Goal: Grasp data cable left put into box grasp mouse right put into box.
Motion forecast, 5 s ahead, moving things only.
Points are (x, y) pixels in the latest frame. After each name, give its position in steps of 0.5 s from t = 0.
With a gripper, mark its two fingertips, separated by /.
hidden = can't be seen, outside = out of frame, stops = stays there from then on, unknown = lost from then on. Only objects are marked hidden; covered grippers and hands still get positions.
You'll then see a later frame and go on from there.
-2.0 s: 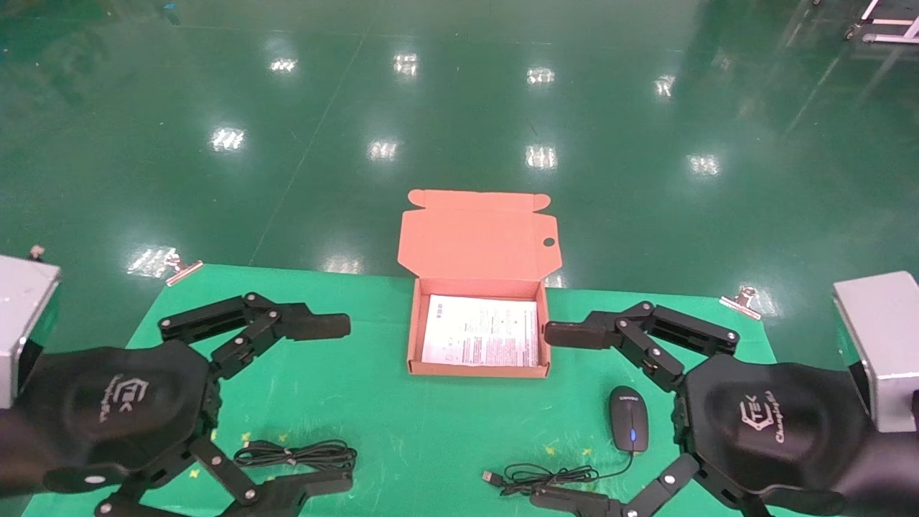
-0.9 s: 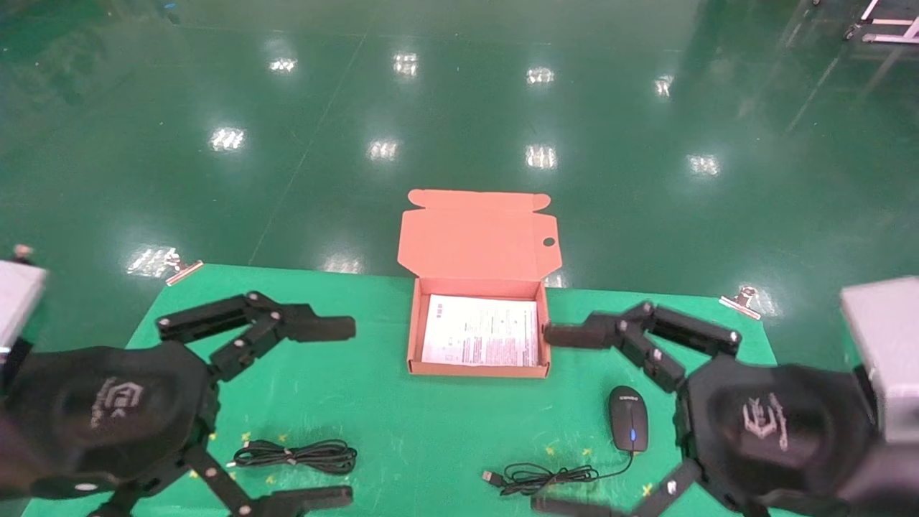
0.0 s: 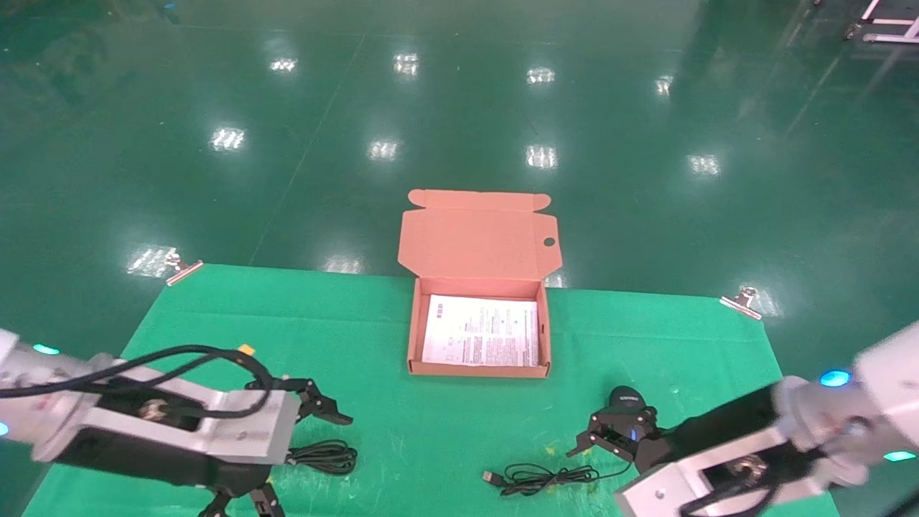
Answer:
coiled black data cable: (297, 457) (297, 457) (297, 457) (297, 457) (297, 457) (297, 457) (297, 457) (298, 458) (299, 408) (324, 269) (356, 155)
black wired mouse: (627, 419) (627, 419) (627, 419) (627, 419) (627, 419) (627, 419) (627, 419) (627, 419) (624, 410) (573, 296) (531, 174)
robot's left gripper: outside/(339, 444) (281, 516)/(304, 446) (292, 504)/(301, 441) (296, 500)/(300, 442) (287, 497)/(290, 441) (288, 494)/(291, 443) (291, 486)/(293, 454) (293, 476)/(294, 464) (298, 418)/(298, 411) (321, 282)/(321, 274) (344, 177)/(343, 169)
robot's right gripper: outside/(581, 471) outside/(612, 471) outside/(597, 472) outside/(580, 469) outside/(576, 463) outside/(576, 465) (588, 510)/(577, 475) (583, 498)/(579, 486) (587, 426)/(586, 422) (575, 232)/(575, 228) (517, 119)/(517, 115)

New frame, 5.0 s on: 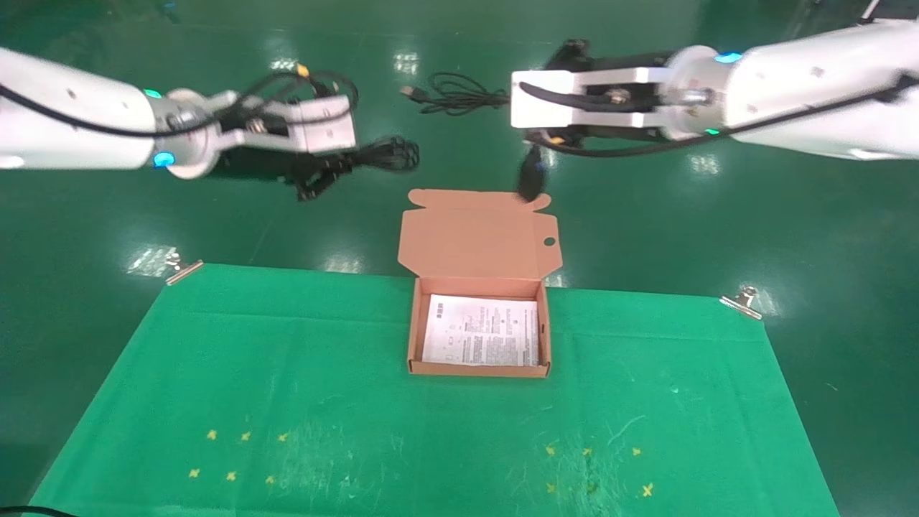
coiled black data cable: (356, 155) (349, 144) (312, 195) (281, 214) (281, 215) (284, 217) (325, 243) (408, 277) (464, 306) (486, 319) (489, 321)
black wired mouse: (531, 174) (531, 180) (487, 238) (475, 279) (461, 319) (463, 338) (473, 344) stops
robot's left gripper: (344, 177)/(343, 169) (335, 164)/(334, 156) (297, 207)/(297, 200) (268, 226)/(267, 218) (267, 227)/(266, 219) (268, 228)/(267, 220) (313, 252)/(313, 245) (402, 284)/(402, 277) (455, 313)/(455, 307) (476, 328)/(476, 322) (472, 304)/(472, 291)
robot's right gripper: (517, 119)/(517, 115) (494, 122)/(494, 117) (475, 172)/(475, 168) (459, 225)/(459, 221) (448, 270)/(448, 266) (477, 296)/(478, 293) (496, 293)/(498, 286) (563, 274)/(571, 249) (615, 276)/(632, 230) (630, 276)/(650, 220) (639, 253)/(659, 195)

